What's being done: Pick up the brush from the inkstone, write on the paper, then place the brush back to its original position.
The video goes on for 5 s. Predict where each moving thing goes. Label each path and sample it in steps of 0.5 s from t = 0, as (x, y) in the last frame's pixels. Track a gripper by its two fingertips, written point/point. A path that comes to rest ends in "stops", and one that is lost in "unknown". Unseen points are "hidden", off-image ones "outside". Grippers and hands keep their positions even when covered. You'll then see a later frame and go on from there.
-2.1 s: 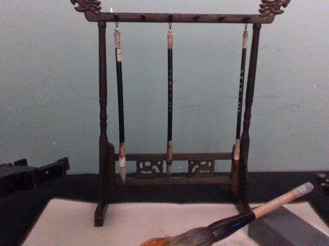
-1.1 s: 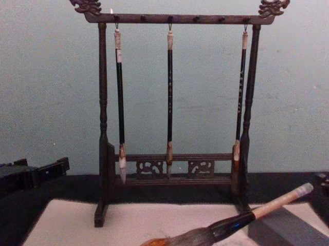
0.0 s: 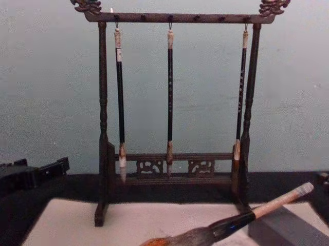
robot's right gripper: (321, 174)/outside (326, 167)/outside (323, 168)/outside (325, 173)/outside (313, 174)/outside (306, 173)/(322, 205) (300, 174)/(315, 206) (294, 175)/(308, 208) (288, 179)/(303, 212) stops

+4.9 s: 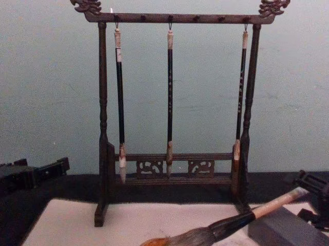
large calligraphy brush with wooden handle: (230, 223) (230, 223) (230, 223) (230, 223) (229, 223) (230, 223) (233, 218) (235, 211) (234, 200) (222, 186) (198, 180)
robot's right gripper: (289, 179)/(304, 212) (288, 179)/(303, 211) (289, 178)/(303, 211) (291, 185)/(299, 204) (295, 191)/(298, 199) (295, 192)/(298, 199) (298, 184)/(301, 191) (295, 157)/(298, 162) (289, 142)/(293, 146) (278, 117)/(281, 121) (251, 98)/(255, 102)

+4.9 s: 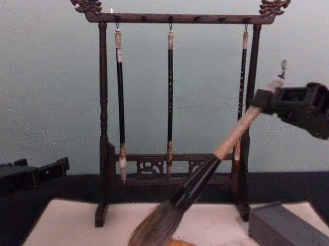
large calligraphy brush with wooden handle: (203, 174) (179, 206) (179, 231) (192, 245) (221, 237) (208, 207) (184, 218) (199, 239) (209, 242) (203, 244) (197, 245)
robot's right gripper: (261, 96)/(264, 101) (222, 114)/(227, 115) (200, 146)/(206, 146) (234, 159)/(239, 160) (266, 157)/(271, 158) (270, 110)/(274, 112) (224, 130)/(228, 133) (241, 162)/(246, 164) (282, 141)/(286, 144) (277, 110)/(281, 114) (243, 151)/(247, 154)

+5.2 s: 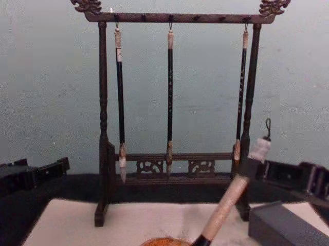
large calligraphy brush with wooden handle: (195, 245) (214, 232) (233, 217) (218, 176) (213, 187) (216, 202) (220, 215) (221, 219) (222, 222) (224, 225) (225, 227)
robot's right gripper: (246, 163)/(250, 166) (272, 170)/(276, 173) (292, 144)/(296, 148) (281, 102)/(284, 107) (272, 126)/(275, 131) (274, 153)/(277, 158) (278, 165)/(282, 170) (281, 175)/(284, 180) (284, 183)/(288, 188) (288, 191)/(292, 197) (289, 196)/(293, 202)

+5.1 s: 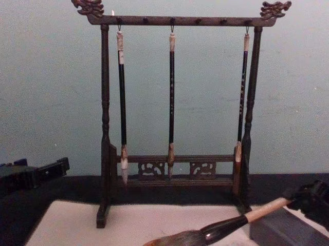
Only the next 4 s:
large calligraphy brush with wooden handle: (225, 228) (225, 228) (223, 216) (222, 228) stops
robot's right gripper: (289, 196)/(293, 202) (289, 197)/(293, 203) (286, 199)/(295, 210) (283, 185)/(306, 210) (282, 176)/(309, 202) (288, 176)/(318, 199) (296, 170)/outside (301, 162)/outside (281, 165)/(320, 160)

